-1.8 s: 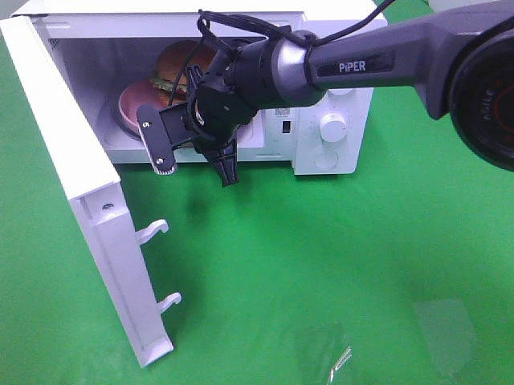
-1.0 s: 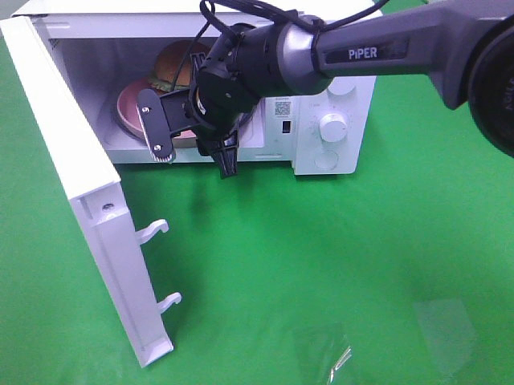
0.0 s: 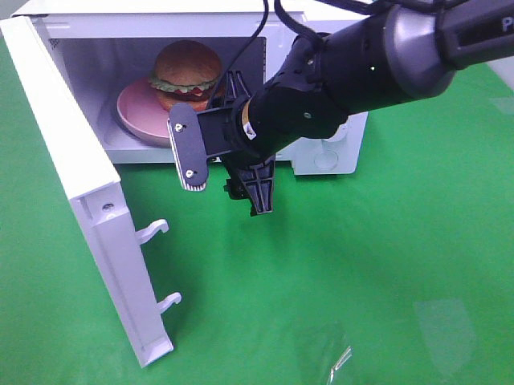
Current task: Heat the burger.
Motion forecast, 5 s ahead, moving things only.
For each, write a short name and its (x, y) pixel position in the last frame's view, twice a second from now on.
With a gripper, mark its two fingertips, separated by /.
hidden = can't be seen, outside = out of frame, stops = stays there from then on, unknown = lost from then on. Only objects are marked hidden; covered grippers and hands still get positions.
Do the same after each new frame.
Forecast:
right gripper: (227, 190)/(218, 136) (254, 210)/(255, 151) (312, 193)/(341, 142) (407, 181)/(459, 139) outside outside outside outside outside outside outside

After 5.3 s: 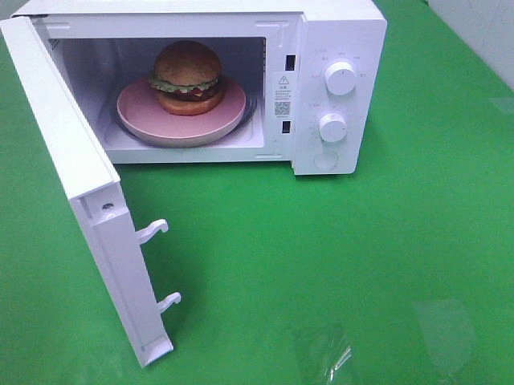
white microwave door: (84, 183) (84, 183) (84, 183) (84, 183) (84, 183) (84, 183) (84, 183) (127, 158) (157, 121) (164, 105) (165, 102)
left gripper: outside outside outside outside outside outside (33, 142)/(35, 148) (76, 140)/(78, 148) (134, 125)/(136, 131) (181, 107)/(183, 113) (225, 101)/(227, 106)

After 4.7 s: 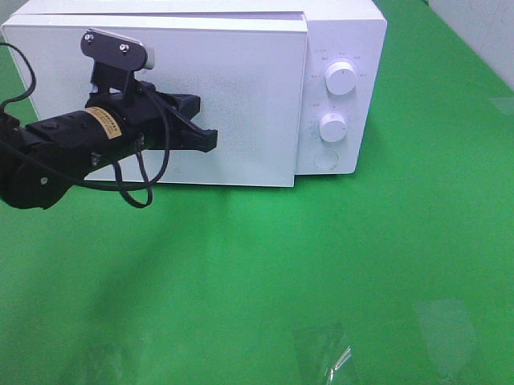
left gripper: (198, 100)/(200, 106) (243, 102)/(246, 107) (264, 95)/(267, 99) (269, 124)/(277, 130) (274, 154)/(286, 161) (219, 162)/(232, 171) (90, 98)/(99, 105) outside outside outside outside

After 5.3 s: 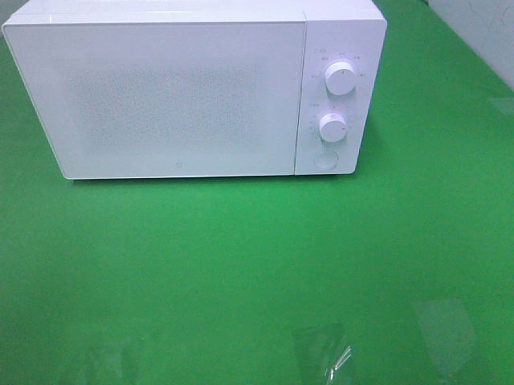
right gripper: outside outside outside outside outside outside outside outside (468, 94)/(512, 94) (442, 97)/(506, 93) (398, 103)/(468, 100)

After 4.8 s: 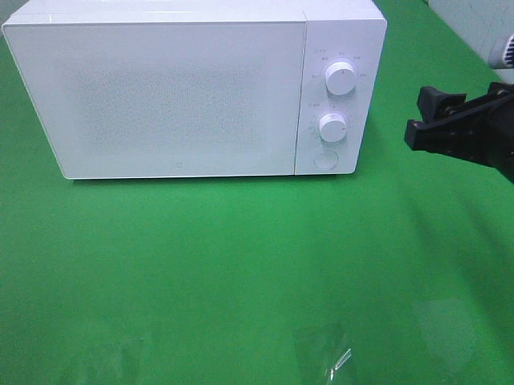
right gripper: (423, 94)/(493, 89) (361, 118)/(431, 117) (332, 128)/(400, 128) (319, 136)/(383, 134) (313, 131)/(373, 130) (306, 127)/(363, 127) (302, 124)/(355, 124) (314, 125)/(348, 126) (318, 124)/(346, 129) (323, 120)/(341, 134) (328, 116)/(335, 138)

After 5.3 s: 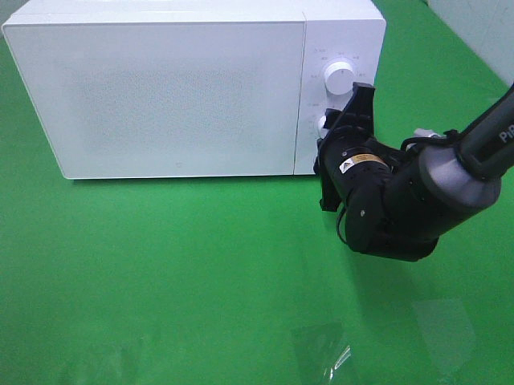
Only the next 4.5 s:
right gripper: (332, 114)/(332, 141) (332, 114)/(332, 141) (324, 112)/(321, 151) (325, 117)/(313, 158) (328, 128)/(310, 162) (336, 129)/(335, 176) (412, 144)/(417, 209) (470, 175)/(482, 253) outside outside

